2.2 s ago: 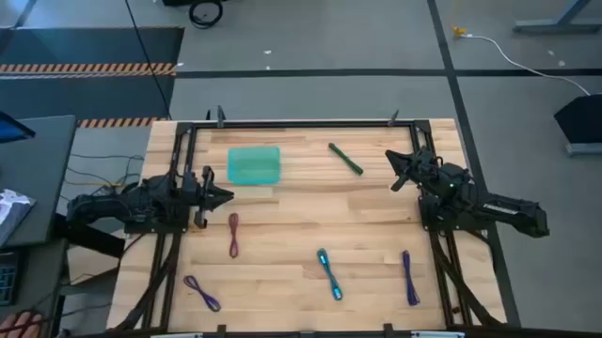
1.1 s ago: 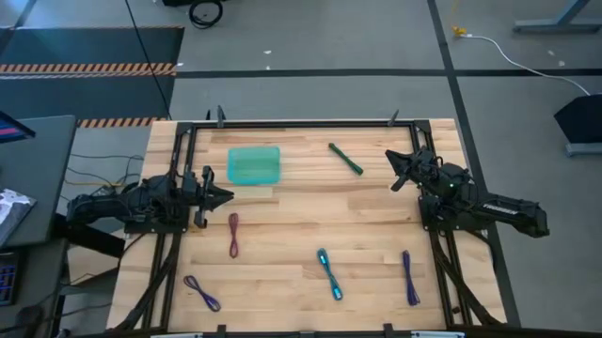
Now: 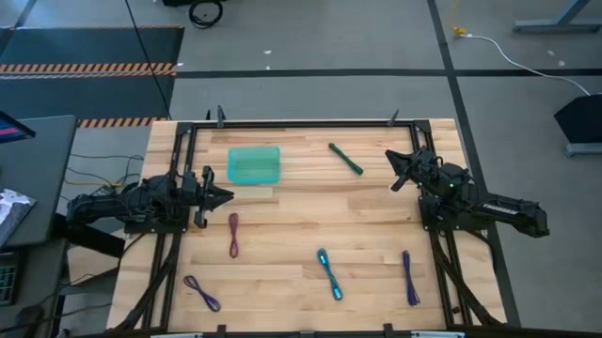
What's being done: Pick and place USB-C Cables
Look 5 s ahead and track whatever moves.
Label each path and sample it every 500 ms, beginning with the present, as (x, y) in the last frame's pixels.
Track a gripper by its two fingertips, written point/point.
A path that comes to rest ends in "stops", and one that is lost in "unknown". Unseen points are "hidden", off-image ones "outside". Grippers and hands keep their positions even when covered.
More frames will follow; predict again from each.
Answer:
green bundled cable: (345, 159) (345, 159) (345, 159) (345, 159) (345, 159) (345, 159) (345, 159) (345, 159) (345, 159) (345, 158) (320, 153)
robot's left gripper: (234, 194)/(234, 197) (234, 194)/(234, 197) (234, 194)/(234, 197) (234, 194)/(234, 197) (234, 194)/(233, 197) (231, 185)/(231, 190) (225, 163)/(231, 175) (237, 158)/(244, 169) (235, 162)/(242, 172) stops
robot's right gripper: (385, 152)/(386, 151) (385, 152)/(386, 151) (385, 152)/(386, 151) (385, 152)/(386, 151) (390, 146)/(391, 145) (389, 150)/(390, 147) (361, 148)/(368, 139) (351, 169)/(357, 162) (347, 166)/(353, 159) (349, 168)/(353, 162) (347, 163)/(347, 163)

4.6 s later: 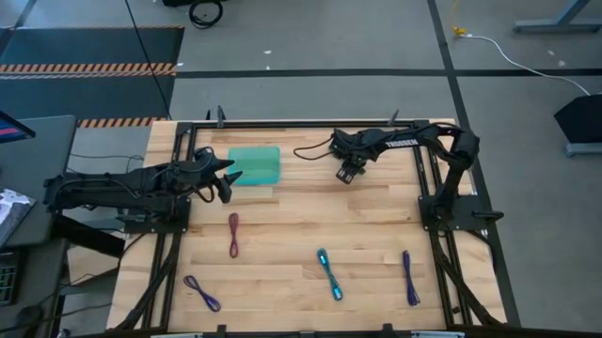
green bundled cable: (345, 158) (316, 152) (280, 151) (259, 160) (257, 167) (262, 173) stops
robot's left gripper: (235, 162)/(242, 172) (234, 163)/(241, 173) (233, 161)/(240, 172) (227, 168)/(231, 181) (228, 170)/(231, 184) (229, 174)/(232, 187) (239, 187)/(242, 200) (239, 199)/(240, 213) stops
robot's right gripper: (349, 168)/(353, 162) (343, 161)/(343, 161) (289, 154)/(290, 153) (264, 161)/(264, 160) (266, 167)/(267, 166) (268, 165)/(269, 156) (255, 165)/(256, 153) (278, 190)/(281, 179) (305, 234)/(311, 224) (320, 277)/(328, 269) (326, 283)/(334, 276)

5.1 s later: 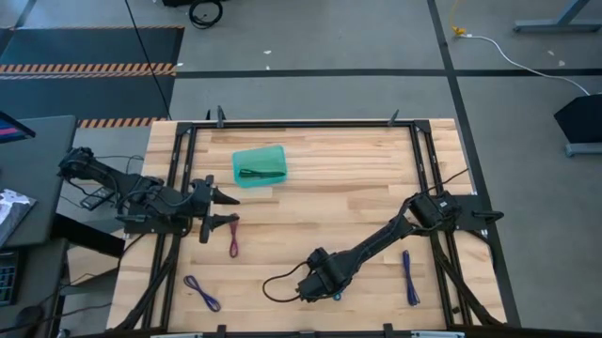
teal plastic container: (260, 166) (260, 166) (260, 166) (260, 166) (260, 166) (260, 166) (262, 167) (277, 172) (291, 177) (295, 177) (296, 177)
green bundled cable: (262, 174) (262, 174) (262, 174) (262, 174) (262, 174) (262, 174) (264, 174) (278, 178) (292, 182) stops
teal bundled cable: (329, 274) hidden (284, 180) (270, 162) (268, 161) (269, 164) (271, 168) (282, 176) (293, 184) (296, 188) (297, 189)
robot's left gripper: (240, 203)/(239, 218) (239, 208)/(237, 223) (236, 217)/(233, 233) (236, 213)/(234, 228) (236, 205)/(233, 222) (234, 193)/(234, 210) (238, 190)/(239, 206) (238, 190)/(239, 206) (238, 191)/(239, 206) (239, 191)/(240, 206) (234, 205)/(239, 211)
robot's right gripper: (325, 283)/(334, 276) (325, 253)/(326, 252) (294, 193)/(294, 192) (270, 163)/(271, 162) (267, 162)/(267, 160) (268, 164)/(268, 163) (270, 168)/(269, 167) (288, 174)/(288, 173) (299, 185)/(299, 183) (301, 186)/(300, 176) (312, 182)/(314, 168)

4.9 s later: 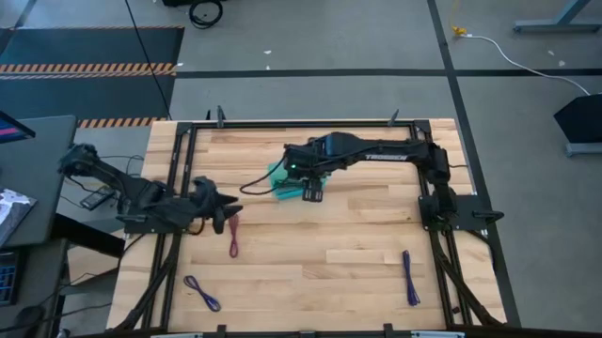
maroon bundled cable: (233, 235) (233, 235) (239, 223) (245, 212) (255, 196) (281, 168) (292, 170) (294, 173) stops
robot's left gripper: (238, 199)/(243, 207) (228, 220)/(239, 225) (226, 231)/(241, 235) (233, 227)/(234, 228) (262, 190)/(263, 191) (283, 168)/(283, 169) (294, 169)/(294, 171) (296, 161)/(299, 171) (311, 187)/(308, 199) (310, 215)/(303, 226) (307, 221)/(301, 233)
robot's right gripper: (306, 183)/(307, 168) (320, 178)/(323, 163) (321, 177)/(325, 162) (333, 179)/(336, 164) (341, 168)/(346, 153) (347, 183)/(351, 169) (360, 215)/(363, 201) (378, 230)/(383, 217) (391, 265)/(402, 256) (397, 289)/(411, 285) (403, 281)/(415, 277)

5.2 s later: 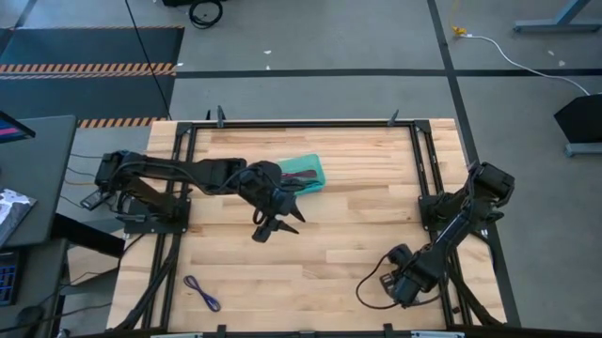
purple bundled cable: (410, 278) (370, 234) (329, 190) (297, 178) (298, 181) stops
purple bundled cable: (202, 293) (202, 293) (202, 293) (202, 293) (202, 293) hidden hidden hidden hidden hidden (258, 245)
robot's left gripper: (304, 221)/(298, 232) (264, 194)/(264, 206) (235, 198)/(238, 209) (228, 219)/(231, 230) (215, 236)/(219, 247) (207, 254)/(207, 266) (206, 274)/(198, 290) (210, 286)/(200, 301) (206, 290)/(201, 297) (234, 271)/(234, 272) (262, 243)/(262, 244)
robot's right gripper: (403, 279)/(411, 276) (379, 248)/(380, 246) (327, 194)/(327, 192) (299, 178)/(299, 176) (299, 182)/(299, 180) (298, 181)/(295, 166) (298, 187)/(299, 166) (312, 197)/(314, 174) (317, 206)/(320, 183) (320, 214)/(322, 191) (333, 224)/(335, 203)

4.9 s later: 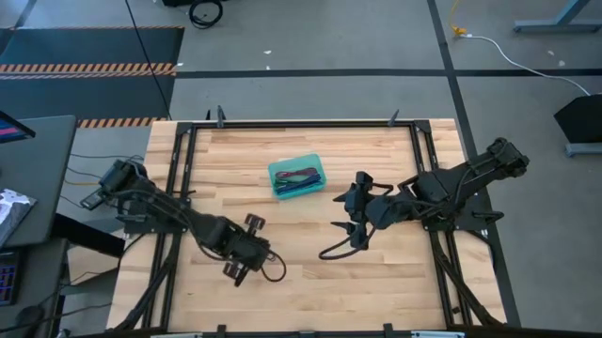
purple bundled cable: (255, 249) (269, 231) (282, 213) (294, 192) (295, 163) (296, 167) (297, 171) (297, 175) stops
robot's left gripper: (258, 246)/(257, 248) (266, 240)/(266, 241) (273, 227)/(273, 228) (300, 191)/(300, 192) (302, 163)/(302, 164) (296, 169)/(296, 170) (294, 172)/(294, 173) (295, 170)/(296, 174) (295, 169)/(297, 179) (296, 173)/(298, 183) (297, 180)/(298, 191)
robot's right gripper: (331, 223)/(334, 201) (340, 228)/(343, 207) (343, 217)/(349, 198) (334, 213)/(342, 194) stops

